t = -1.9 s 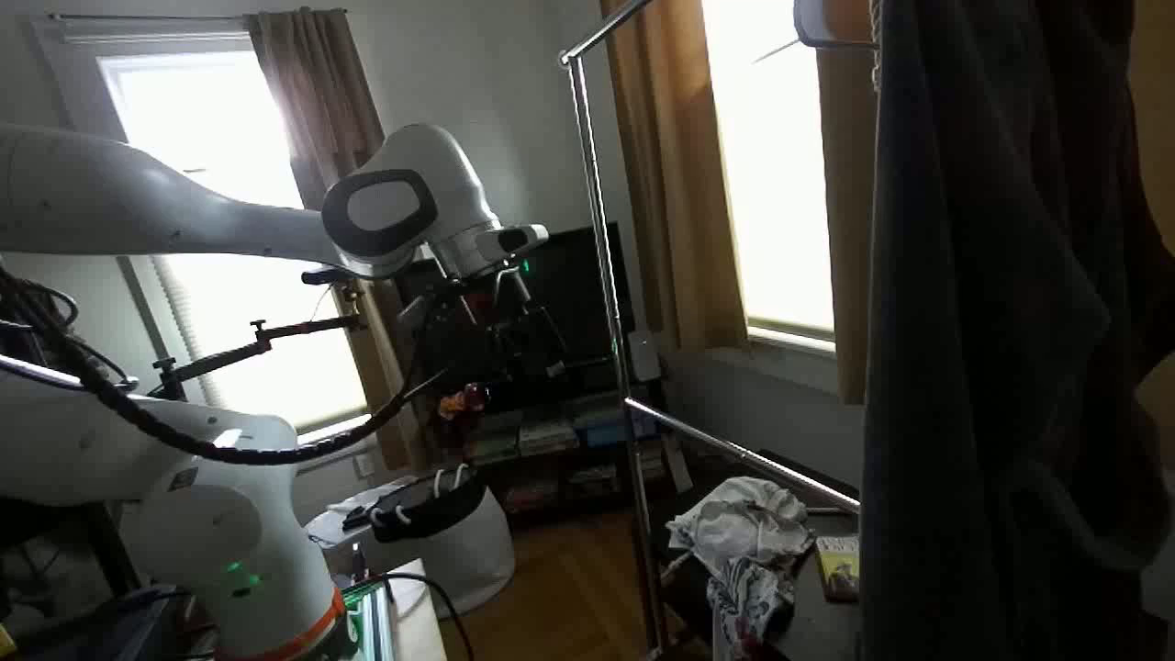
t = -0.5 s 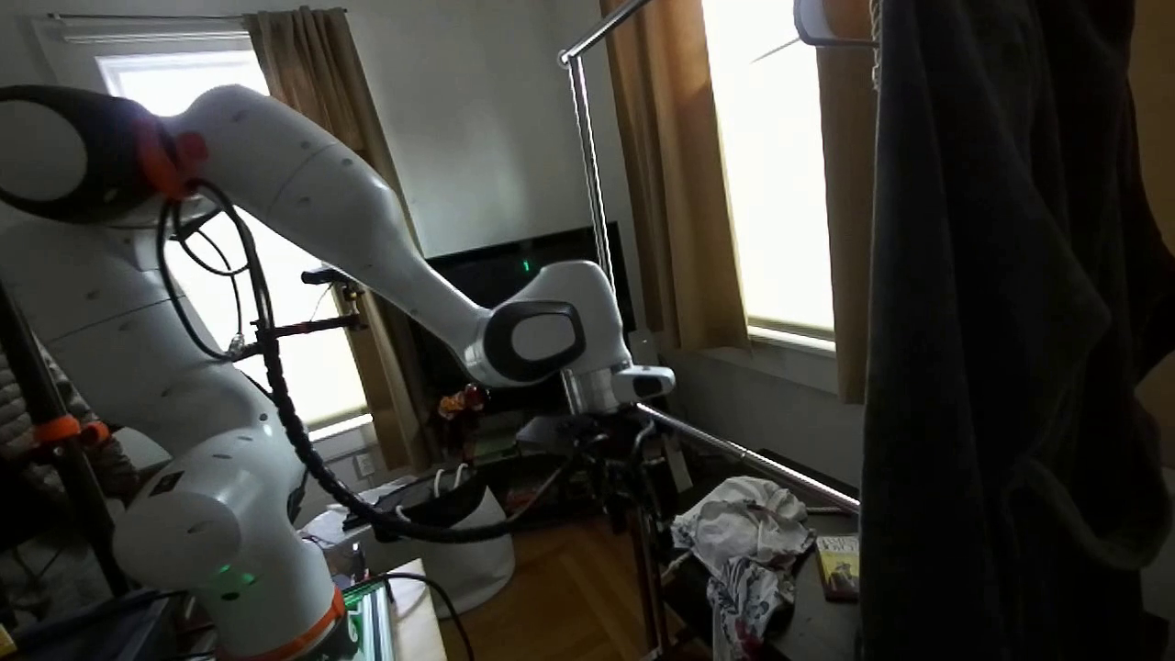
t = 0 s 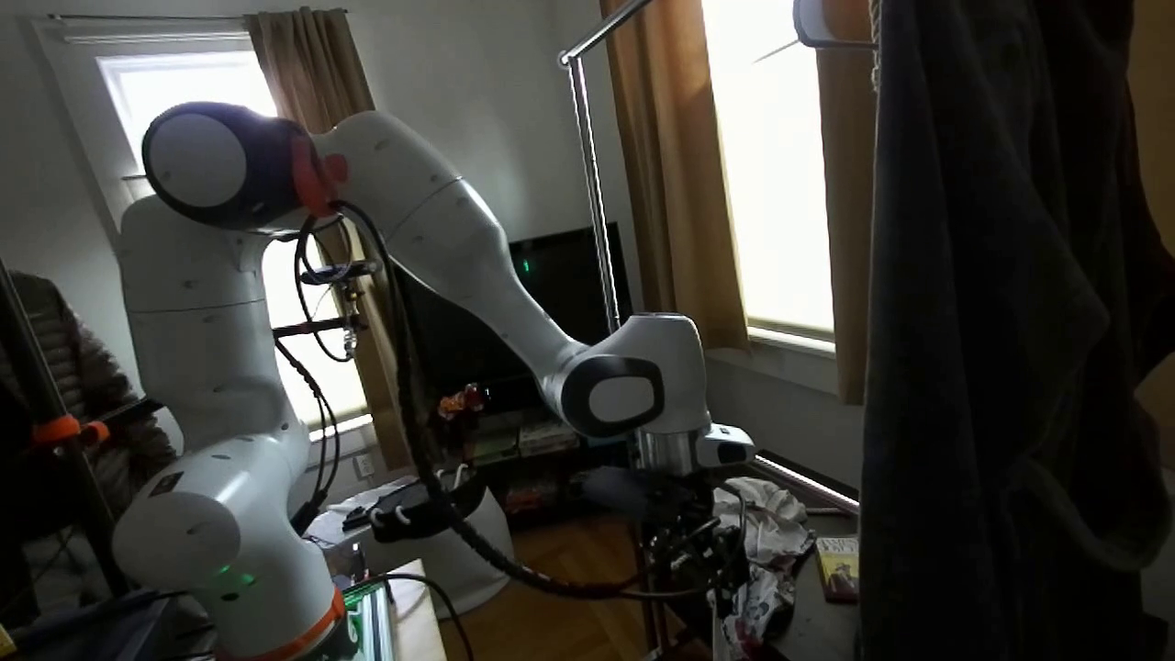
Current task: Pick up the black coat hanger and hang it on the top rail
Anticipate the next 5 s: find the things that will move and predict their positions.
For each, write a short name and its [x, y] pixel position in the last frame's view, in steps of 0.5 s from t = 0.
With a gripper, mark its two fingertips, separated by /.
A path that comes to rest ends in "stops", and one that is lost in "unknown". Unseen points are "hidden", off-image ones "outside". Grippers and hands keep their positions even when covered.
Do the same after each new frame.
gripper: [725, 612]/[668, 585] [726, 611]/[669, 585] [771, 588]/[712, 562] [842, 571]/[775, 555] outside/[801, 648] outside/[816, 659] outside outside outside outside [877, 601]/[877, 601]

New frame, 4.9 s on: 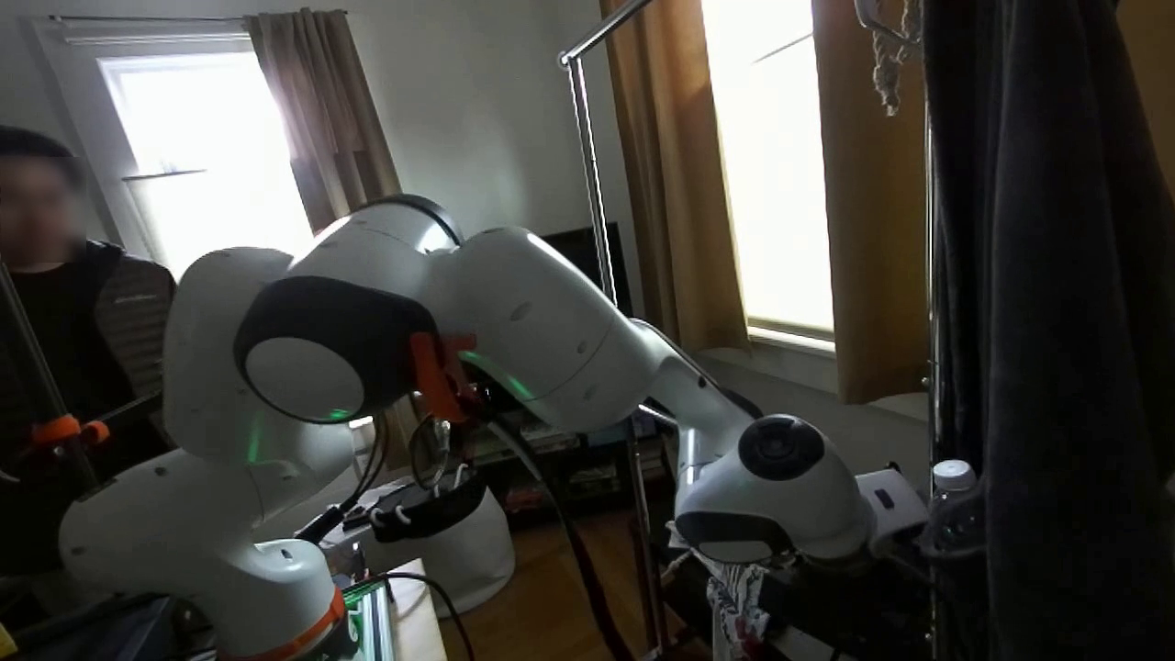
black coat hanger: hidden hidden hidden [726, 597] [742, 458] [722, 374] [702, 307] [682, 196] [657, 151] [631, 111] [621, 98]
gripper: [887, 608]/[886, 608] [802, 565]/[801, 565] [710, 548]/[709, 548] [711, 528]/[710, 528] [722, 387]/[721, 388] [717, 349]/[717, 349] [692, 273]/[691, 274] [698, 211]/[697, 212] [702, 204]/[702, 204] [657, 118]/[656, 118] [632, 112]/[632, 112]

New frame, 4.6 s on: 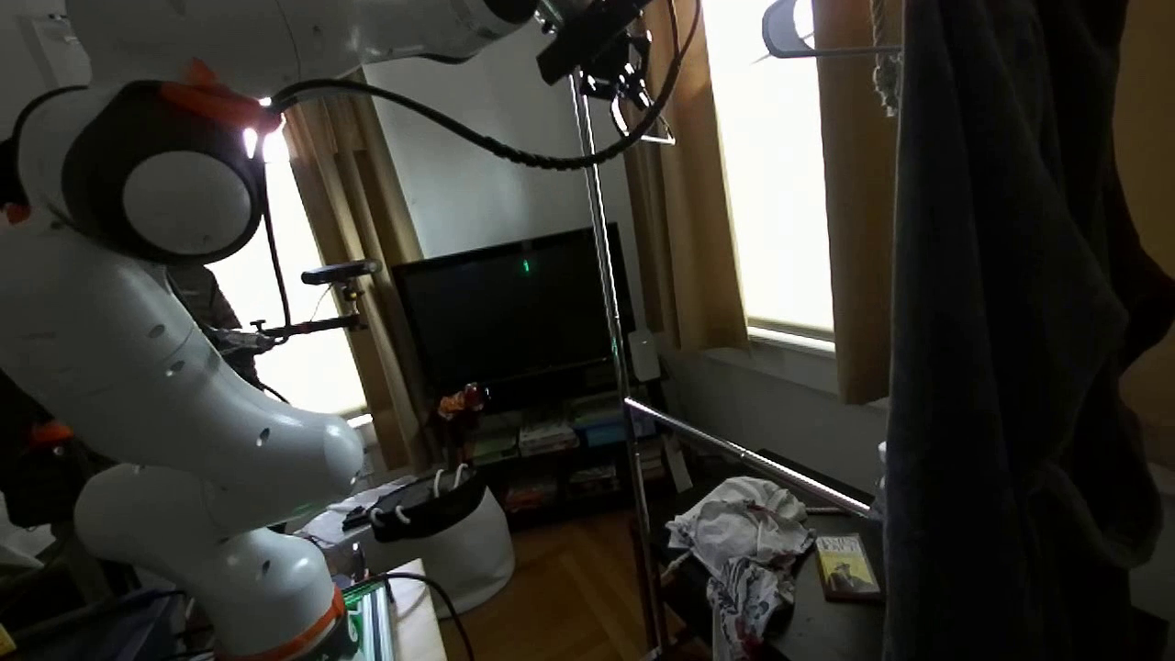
black coat hanger: [626, 103] [620, 97] [614, 90] [609, 85] [632, 87] [655, 89] [666, 91] [673, 92] [690, 87] [691, 86] [681, 87]
gripper: [647, 111]/[647, 111] [632, 112]/[632, 112] [623, 92]/[623, 92] [625, 83]/[624, 83] [641, 86]/[641, 86] [649, 85]/[644, 87] [658, 78]/[631, 92] [640, 78]/[602, 97] [639, 100]/[599, 105] [645, 191]/[608, 188] [658, 273]/[630, 258]

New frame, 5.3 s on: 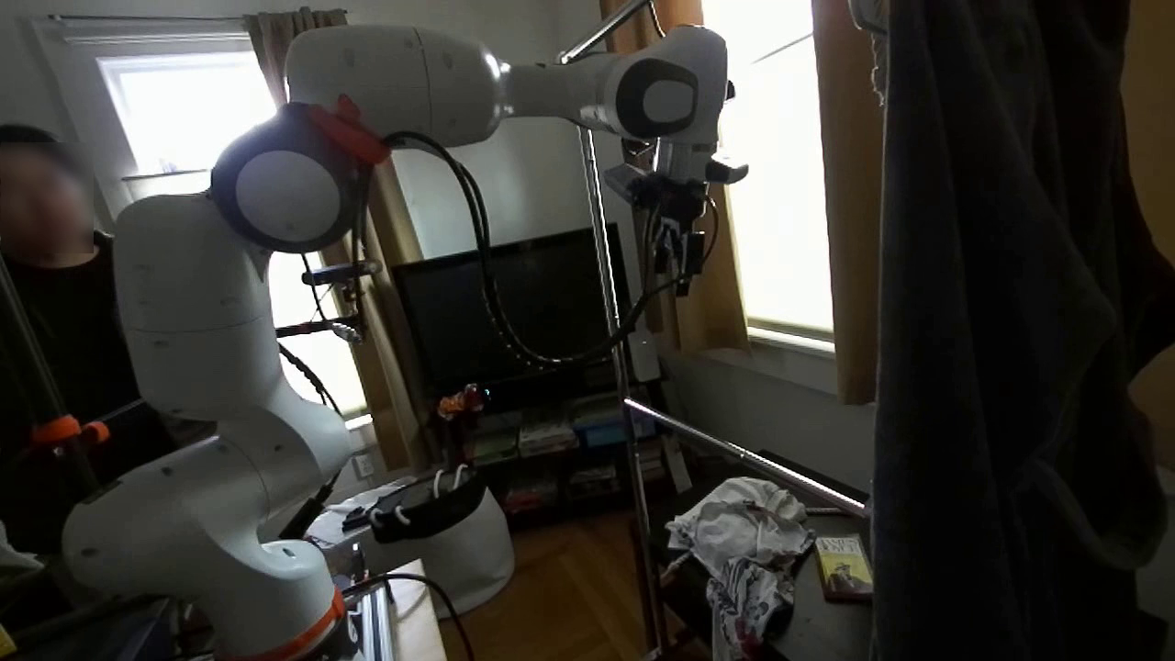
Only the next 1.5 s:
black coat hanger: [676, 88] [694, 80] [718, 64] [686, 76]
gripper: [682, 297]/[661, 277] [676, 336]/[660, 321] [679, 371]/[661, 361] [710, 369]/[694, 353]

